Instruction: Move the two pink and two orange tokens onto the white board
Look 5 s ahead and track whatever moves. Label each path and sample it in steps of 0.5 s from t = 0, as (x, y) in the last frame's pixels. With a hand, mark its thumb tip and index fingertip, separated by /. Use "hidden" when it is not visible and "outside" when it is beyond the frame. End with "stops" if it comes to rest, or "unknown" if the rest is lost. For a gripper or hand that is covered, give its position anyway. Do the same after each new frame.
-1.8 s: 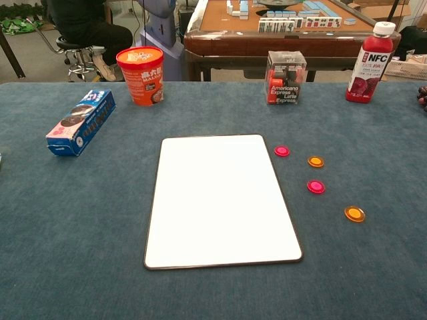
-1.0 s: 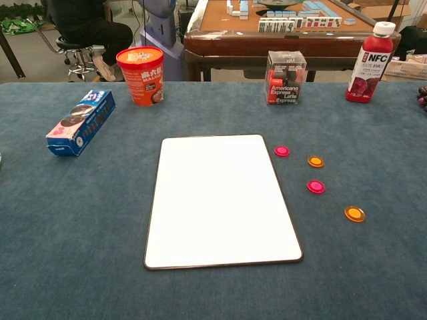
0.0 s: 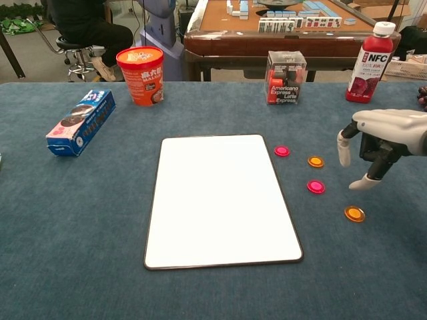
pink round token: (316, 187) (316, 187) (316, 187) (316, 187) (315, 185) (303, 169) (279, 155) (246, 180) (244, 203) stops
white five-fingered robot hand: (350, 187)/(346, 165) (333, 191)/(330, 172) (328, 195)/(322, 174) (323, 196)/(316, 177) (320, 193)/(315, 178) (308, 177)/(303, 162) (285, 162)/(278, 145) (260, 178)/(248, 152) (281, 180)/(264, 152) (306, 166)/(296, 146) (294, 154)/(289, 139)

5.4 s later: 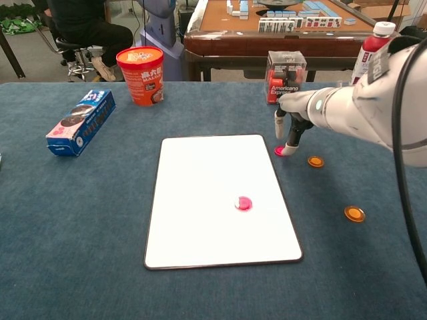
pink round token: (282, 151) (282, 151) (281, 151) (282, 152) (282, 147) (270, 132) (236, 144) (213, 177) (201, 193) (200, 205) (199, 213)
white five-fingered robot hand: (284, 153)/(280, 138) (284, 156)/(282, 143) (281, 156)/(280, 145) (282, 156)/(280, 146) (282, 152)/(280, 141) (270, 138)/(267, 126) (238, 152)/(230, 136) (217, 186)/(207, 168) (204, 202)/(194, 185) (207, 209)/(194, 187) (237, 204)/(220, 177)

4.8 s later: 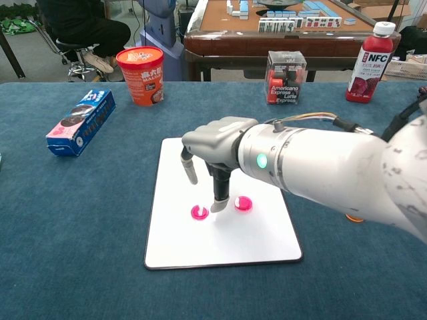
orange round token: (355, 214) (355, 214) (355, 214) (355, 214) (355, 214) (355, 214) (354, 213) (359, 212) (350, 193) (308, 157) (249, 135)
white five-fingered robot hand: (212, 210)/(195, 183) (275, 195)/(257, 167) (346, 213)/(325, 182) (372, 223)/(353, 194) (370, 226)/(352, 201) (360, 227)/(345, 201) (356, 224)/(343, 203) (357, 221)/(350, 203) (348, 203)/(342, 186) (306, 165)/(300, 149) (246, 143)/(243, 130)

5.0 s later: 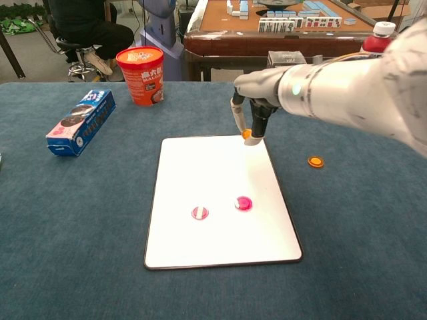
orange round token: (249, 135) (231, 145) (231, 151) (230, 161) stops
white five-fingered robot hand: (246, 143)/(243, 130) (228, 151)/(225, 139) (228, 158)/(226, 146) (232, 157)/(224, 130) (302, 154)/(293, 129) (321, 165)/(316, 147) (326, 166)/(322, 150) (324, 167)/(320, 151) (318, 169)/(315, 154) (316, 168)/(313, 155) (315, 166)/(313, 154)

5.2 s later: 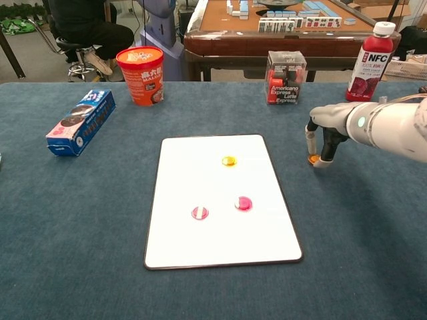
orange round token: (315, 159) (294, 135) (240, 125) (208, 142) (202, 154) (199, 163) (199, 171) stops
white five-fingered robot hand: (315, 165)/(313, 153) (293, 141)/(290, 129) (240, 132)/(236, 118) (209, 149)/(204, 136) (202, 161)/(198, 147) (201, 165)/(194, 145) (228, 151)/(218, 124) (304, 120)/(294, 95) (363, 102)/(352, 79) outside outside

